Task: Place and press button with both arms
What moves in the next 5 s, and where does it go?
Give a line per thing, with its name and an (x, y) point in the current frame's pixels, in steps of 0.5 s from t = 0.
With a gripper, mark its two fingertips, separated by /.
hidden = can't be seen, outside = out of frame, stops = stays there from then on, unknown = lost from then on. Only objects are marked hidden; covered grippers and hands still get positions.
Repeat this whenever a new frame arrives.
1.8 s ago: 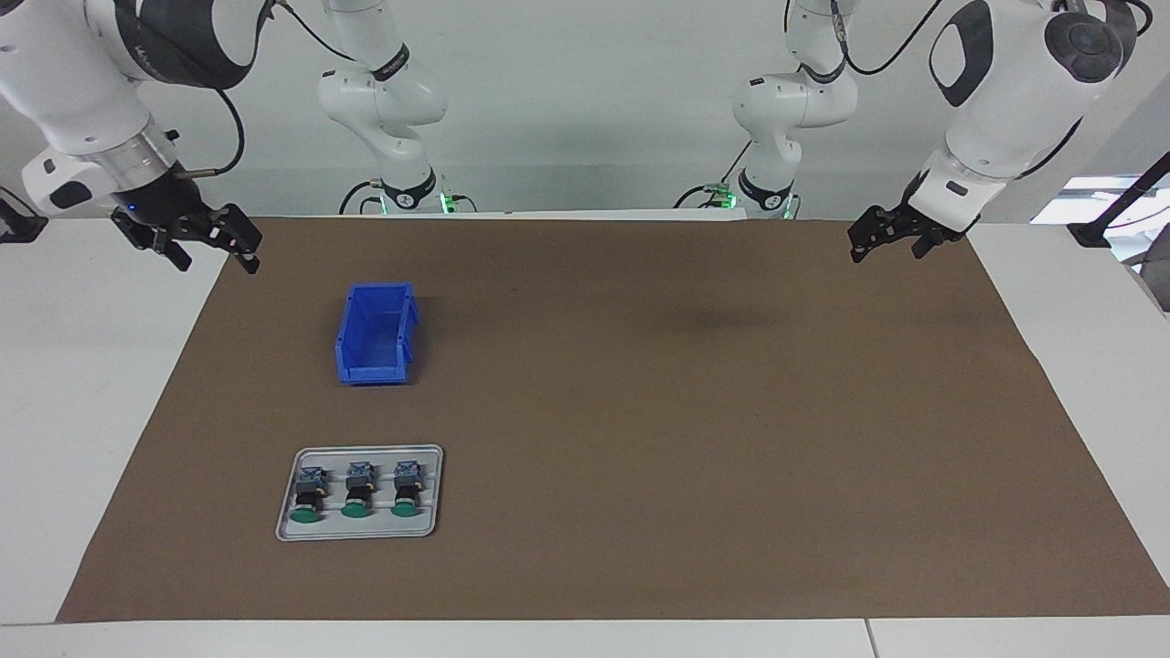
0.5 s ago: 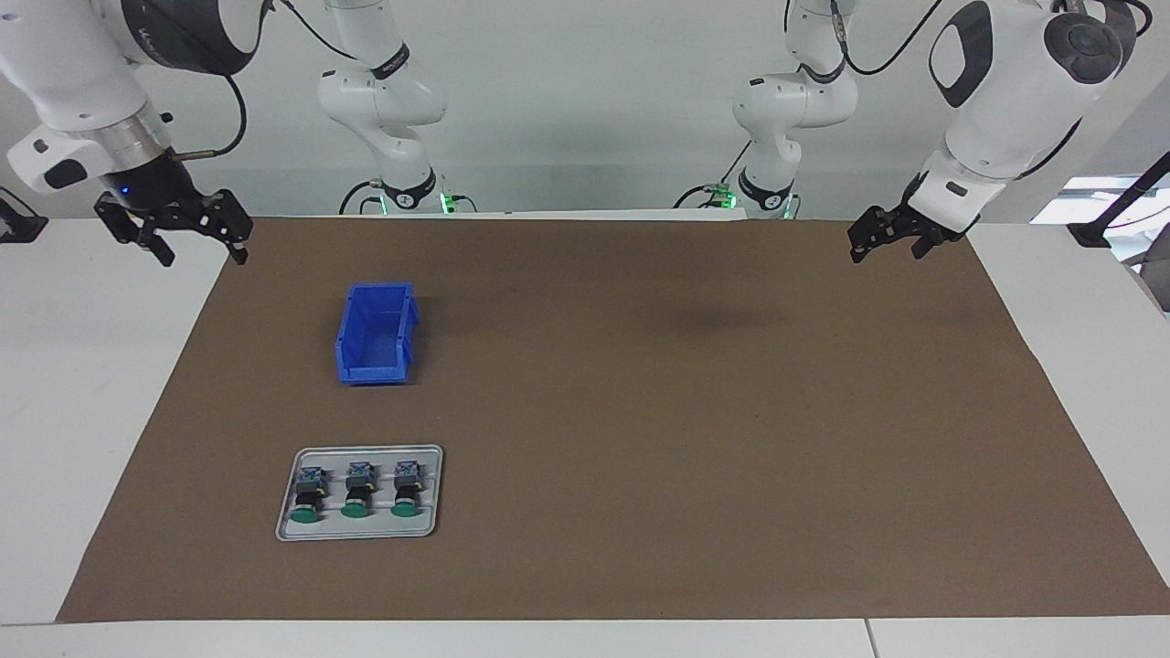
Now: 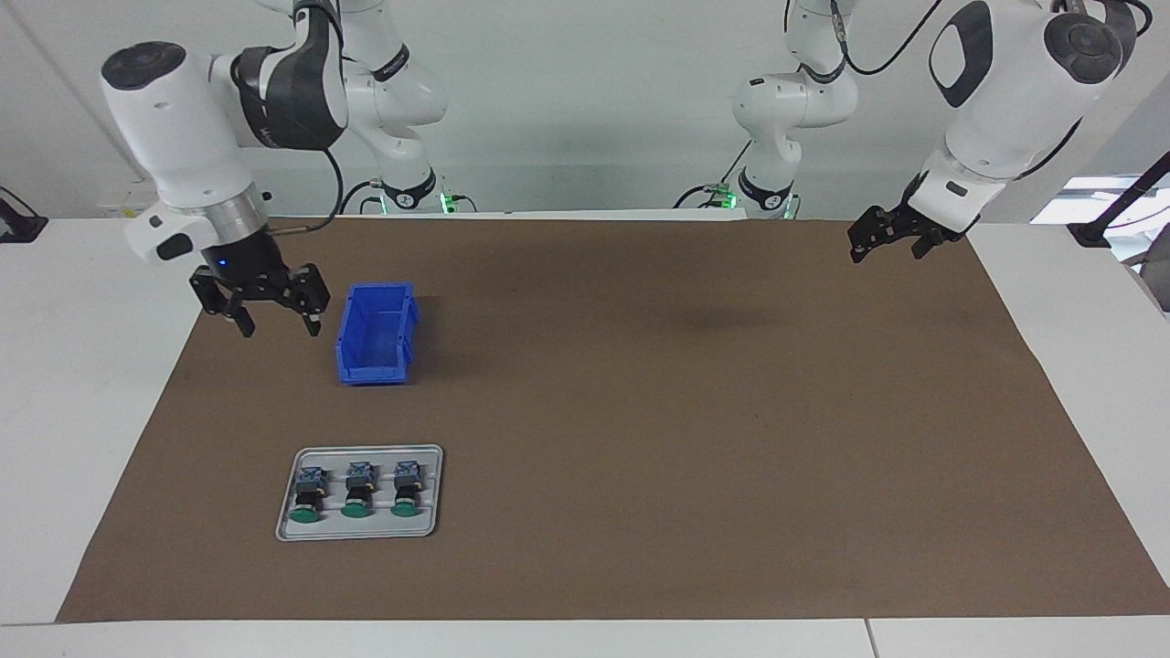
robot's right gripper: (262, 341)/(323, 340) (304, 407)/(364, 396) (360, 438)/(415, 419) (363, 466)/(415, 446) (344, 462)/(396, 448) (348, 484)/(398, 470) (381, 491)/(431, 478) (375, 500)/(425, 487) (380, 500)/(429, 488) stops

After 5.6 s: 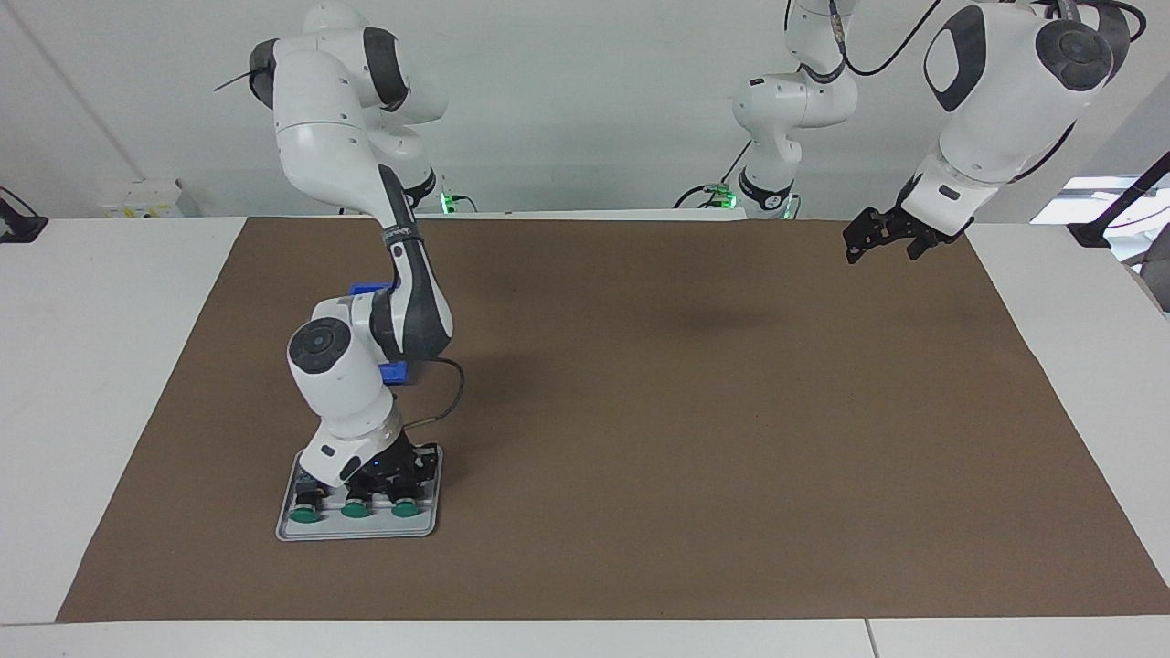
green-capped push button: (408, 488) (394, 473) (372, 444) (432, 435) (505, 421) (508, 427) (513, 423) (555, 389) (582, 367) stops
robot's right gripper: (394, 498)/(418, 492) (388, 484)/(413, 478) (364, 446)/(389, 449) (420, 431)/(434, 448) (499, 417)/(507, 437) (502, 424)/(510, 444) (504, 419)/(512, 439) (561, 384)/(568, 403) (577, 356)/(583, 375) (573, 374)/(577, 393) (570, 372)/(574, 391)

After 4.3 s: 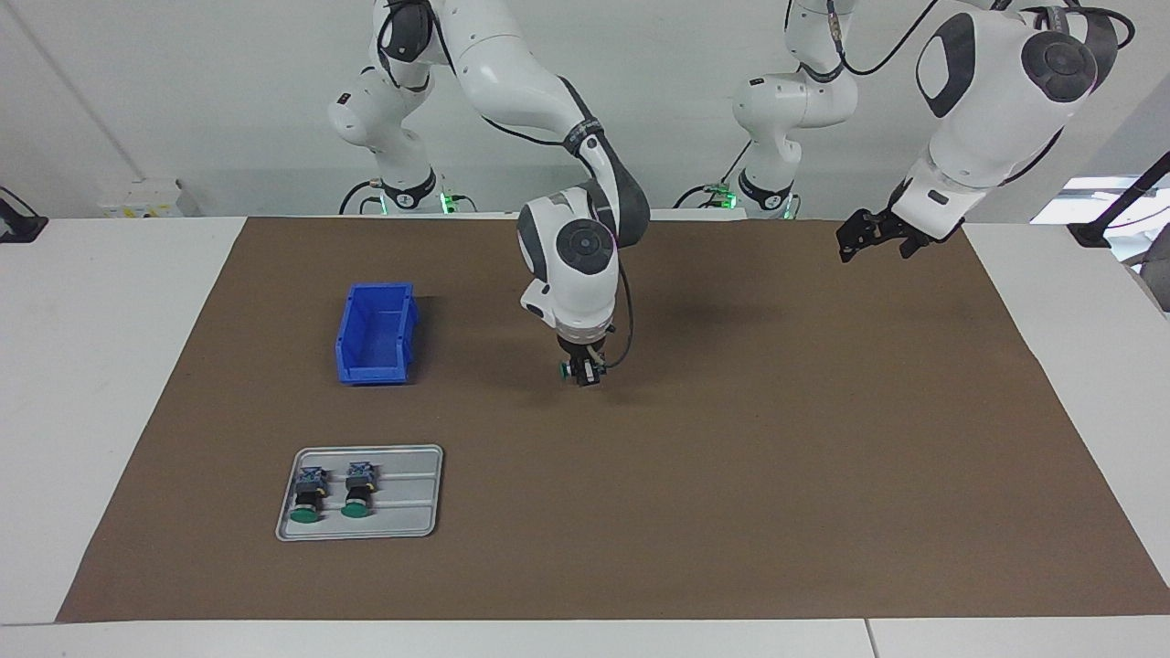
robot's left gripper: (848, 256)/(904, 251) (847, 256)/(903, 251) (847, 256)/(903, 252) (847, 256)/(903, 252) (849, 259)/(902, 249) (844, 276)/(875, 241) (820, 307)/(809, 259) (677, 351)/(661, 303) (593, 385)/(582, 342) (586, 394)/(575, 351) (579, 397)/(570, 358)
robot's right gripper: (575, 367)/(580, 386) (567, 374)/(571, 393) (573, 370)/(577, 390) (571, 361)/(578, 394) (553, 346)/(565, 388) (507, 333)/(534, 373) (379, 338)/(426, 366) (280, 327)/(333, 348) (230, 290)/(284, 307) (275, 283)/(338, 289) (268, 286)/(334, 285)

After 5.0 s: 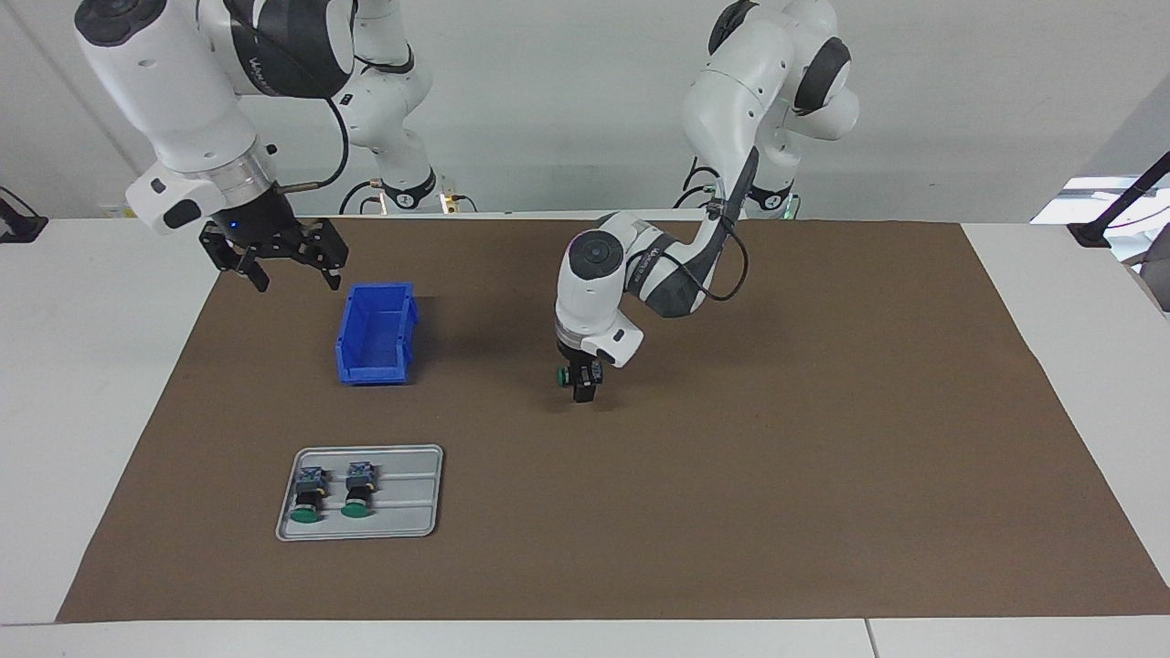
green-capped push button: (580, 375) (580, 373) (584, 375) (592, 376) (597, 364) (613, 360) (616, 365) (607, 368) (596, 366) stops
robot's left gripper: (579, 397)/(571, 358) (572, 388)/(567, 364) (574, 388)/(571, 373) (583, 388)/(578, 371) (588, 374)/(584, 357) (609, 370)/(604, 353) (614, 377)/(610, 362) (602, 374)/(599, 359) (590, 373)/(587, 357) stops

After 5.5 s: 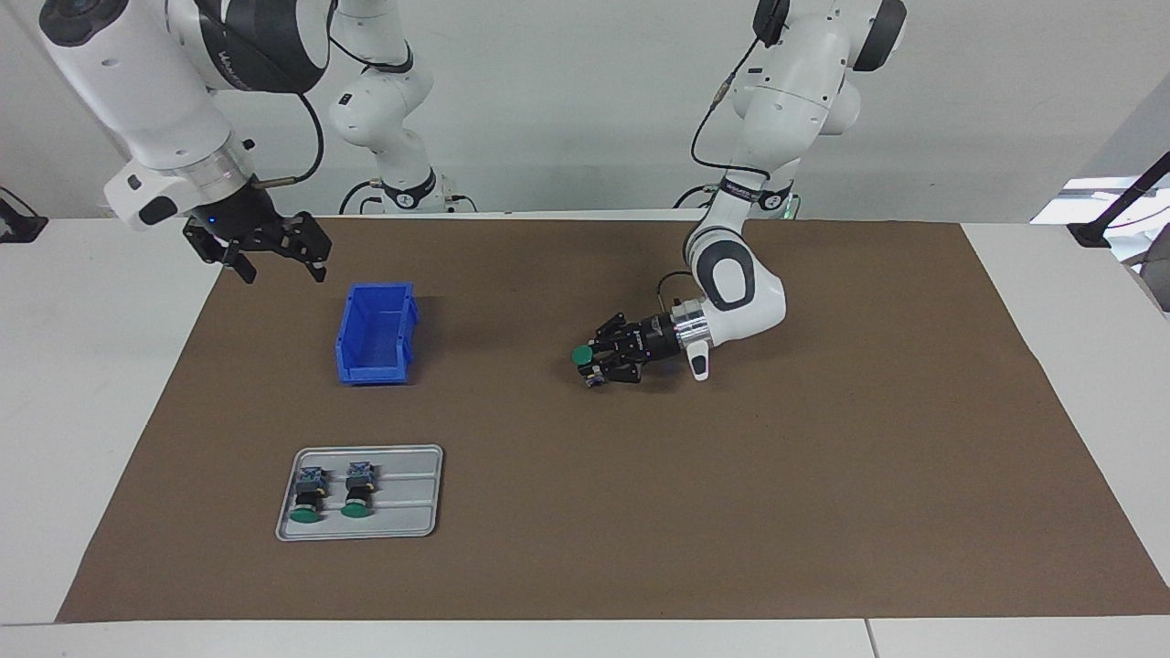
robot's left gripper: (581, 373)/(579, 358) (591, 384)/(585, 358) (601, 393)/(591, 353) (606, 394)/(596, 354) (643, 382)/(638, 344) (664, 366)/(672, 332) (651, 349)/(679, 320) (634, 328)/(653, 316) (586, 342)/(586, 342) (584, 356)/(584, 356) (579, 357)/(580, 357)

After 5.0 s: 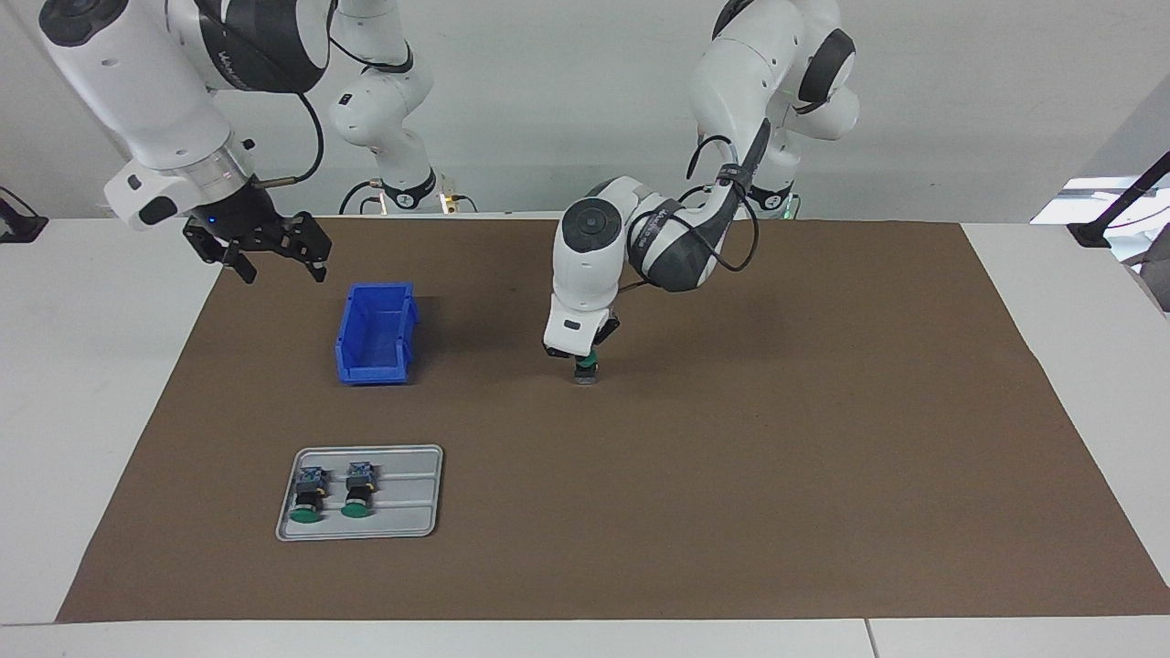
robot's left gripper: (579, 357)/(580, 357) (577, 360)/(578, 360) (579, 359)/(579, 359) (585, 349)/(586, 349) (620, 339)/(640, 328) (724, 328)/(772, 304) (839, 305)/(891, 286) (892, 261)/(947, 248) (874, 235)/(935, 227) (889, 242)/(947, 237) (886, 240)/(943, 235)
robot's right gripper: (254, 278)/(319, 277) (254, 278)/(319, 277) (254, 278)/(319, 277) (255, 278)/(319, 277) (254, 276)/(318, 270) (300, 301)/(362, 290) (404, 337)/(462, 325) (480, 355)/(533, 339) (540, 384)/(589, 365) (553, 390)/(599, 374) (566, 367)/(613, 361)

